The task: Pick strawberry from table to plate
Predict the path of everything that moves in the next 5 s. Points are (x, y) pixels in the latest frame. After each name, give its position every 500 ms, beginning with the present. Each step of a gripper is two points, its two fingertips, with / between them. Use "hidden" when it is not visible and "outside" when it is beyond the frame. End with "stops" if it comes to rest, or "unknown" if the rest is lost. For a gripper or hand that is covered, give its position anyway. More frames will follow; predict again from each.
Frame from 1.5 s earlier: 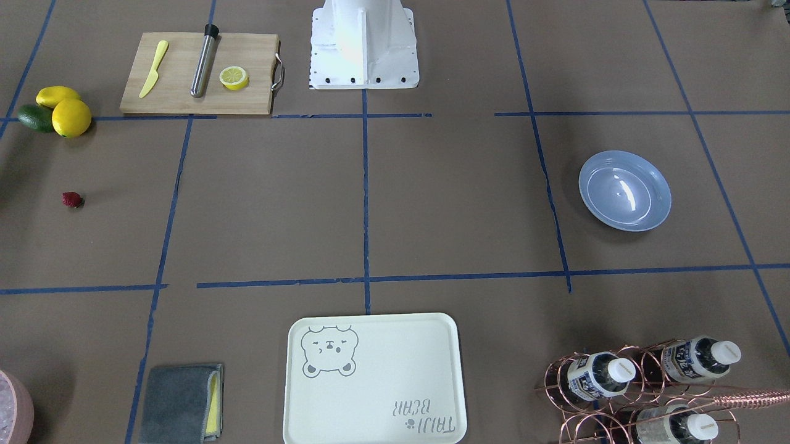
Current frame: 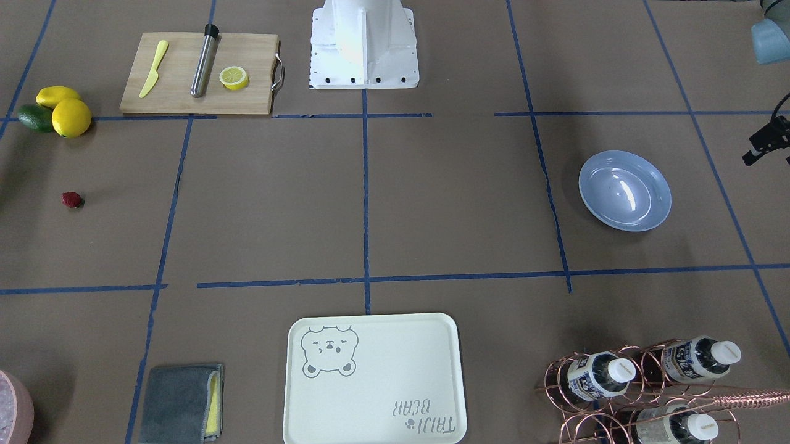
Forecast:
blue plate: (625, 191) (625, 191) (625, 191) (625, 191) (623, 191) (618, 187) (612, 184) (572, 194) (505, 214) (436, 212) (366, 190)
robot's left gripper: (789, 164)/(748, 162) (715, 162)/(682, 160) (689, 175)/(657, 175) (677, 191)/(652, 192) (669, 193)/(654, 193) (664, 192)/(651, 192) (656, 186)/(653, 186) (648, 184)/(646, 184) (583, 216)/(581, 216) (465, 193)/(463, 194) (410, 176)/(408, 176)

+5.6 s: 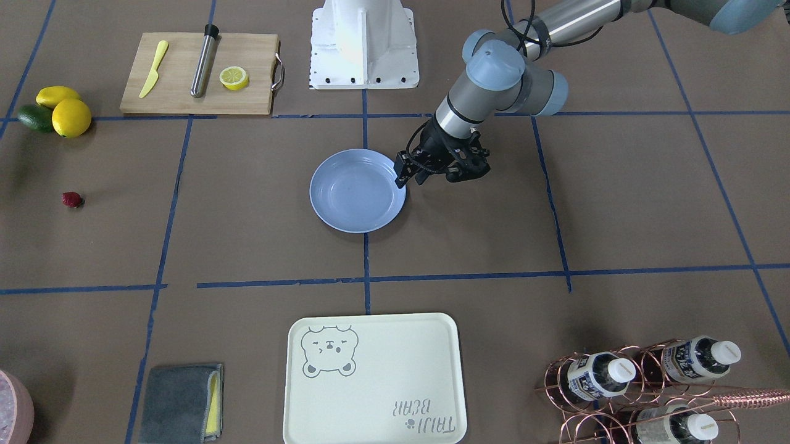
red strawberry: (73, 200) (73, 200) (73, 200) (73, 200) (73, 200) (73, 200) (77, 198) (86, 194) (177, 192) (271, 189) (325, 191)
robot's left gripper: (414, 181)/(402, 183) (477, 193)/(442, 197) (546, 200)/(503, 203) (608, 204)/(560, 206) (613, 205)/(564, 206) (613, 205)/(564, 207) (613, 206)/(564, 207) (616, 206)/(567, 207) (652, 210)/(601, 207) (735, 222)/(678, 216) (788, 224)/(728, 217)
robot's right gripper: outside outside (31, 203)/outside (74, 205)/(30, 208) (93, 204)/(51, 207) (91, 202)/(52, 205) (83, 206)/(67, 207) (97, 199)/(82, 201) (166, 208)/(150, 210) (280, 195)/(263, 196) (356, 196)/(341, 197)

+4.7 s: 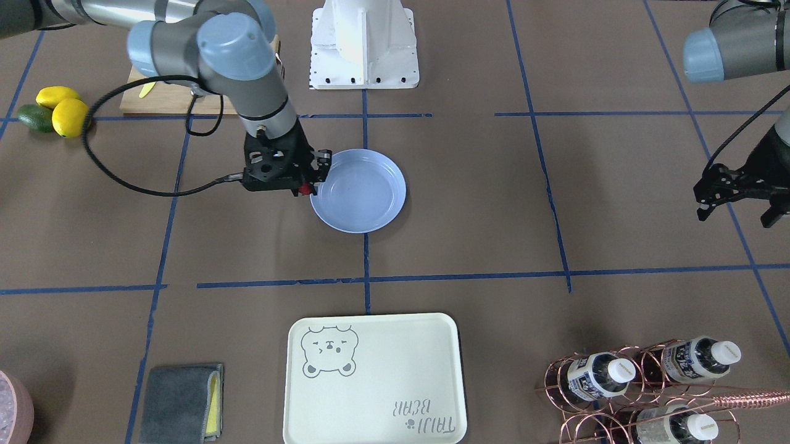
red strawberry: (305, 189) (337, 192) (362, 195) stops
robot's left gripper: (761, 223)/(702, 216) outside/(732, 217) outside/(735, 217) outside/(739, 218) outside/(742, 218) outside/(753, 215) outside outside outside stops
robot's right gripper: (315, 195)/(298, 196) (367, 197)/(352, 197) (372, 203)/(357, 204) (371, 203)/(356, 204) (380, 196)/(337, 196) (311, 188)/(261, 189) (149, 190)/(88, 199) outside outside outside outside

